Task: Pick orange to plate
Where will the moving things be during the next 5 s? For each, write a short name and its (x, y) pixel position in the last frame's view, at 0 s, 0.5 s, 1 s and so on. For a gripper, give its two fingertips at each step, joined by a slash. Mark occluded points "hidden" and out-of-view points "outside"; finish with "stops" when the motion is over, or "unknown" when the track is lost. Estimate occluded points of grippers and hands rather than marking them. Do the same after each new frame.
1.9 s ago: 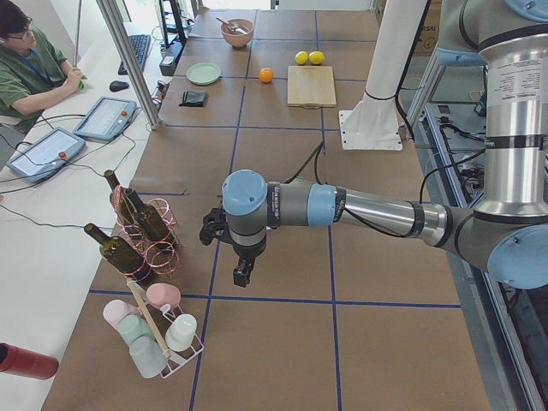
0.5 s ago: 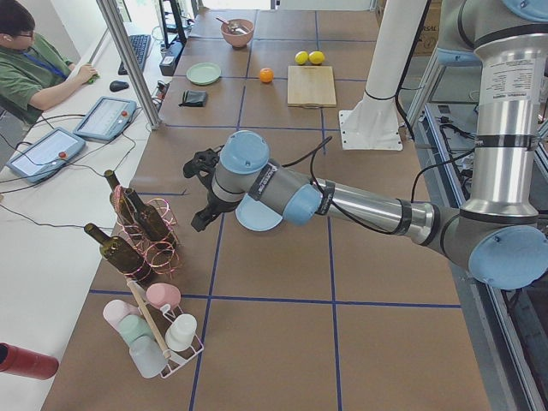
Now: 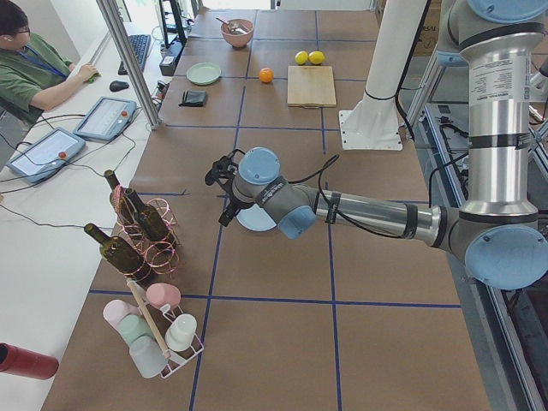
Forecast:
light blue plate: (259, 211) (259, 211) (259, 211) (257, 210) (251, 206) (244, 172) (243, 138) (250, 123) (261, 125) stops
robot's left gripper: (227, 220)/(245, 198) (245, 227)/(251, 211) (256, 234)/(258, 220) (252, 236)/(252, 224) (250, 226)/(250, 225) (246, 195)/(246, 194) (235, 151)/(235, 151) (250, 136)/(250, 135) (259, 139)/(259, 138) (259, 141)/(261, 131) (241, 140)/(250, 124)

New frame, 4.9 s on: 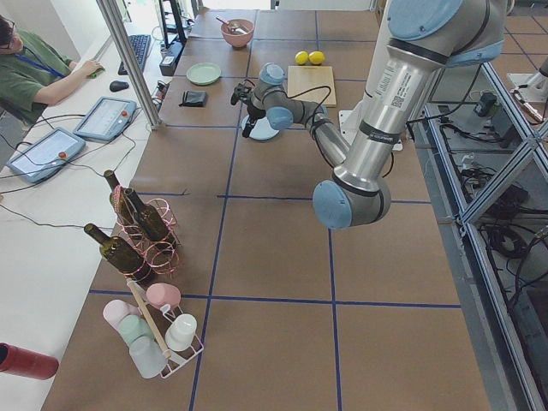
orange: (266, 75) (266, 75) (266, 75) (266, 75) (266, 75) (266, 75) (266, 75) (266, 75) (263, 81) (260, 88) (256, 94)
robot's left gripper: (245, 138)/(253, 122) (221, 182)/(234, 164) (224, 260)/(237, 234) (236, 283)/(246, 253) stops
robot's right gripper: (278, 6)/outside (273, 3)/outside (261, 8)/(258, 3) (258, 33)/(254, 26) (263, 60)/(259, 52) (266, 71)/(263, 61) (268, 75)/(265, 65) (269, 80)/(266, 69) (270, 82)/(267, 72) (265, 85)/(262, 76) (258, 99)/(258, 90)

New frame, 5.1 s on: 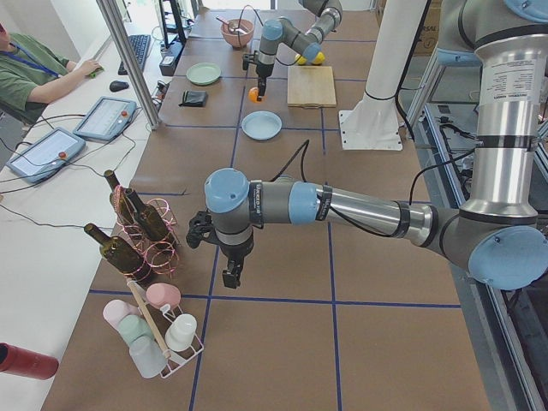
orange: (256, 95) (259, 115) (260, 119) stops
robot's right gripper: (258, 102)/(258, 93) (260, 123)/(261, 113) (261, 126)/(262, 116) (256, 120)/(258, 108) (237, 79)/(238, 69) (239, 29)/(233, 20) (259, 3)/outside (277, 1)/outside stops

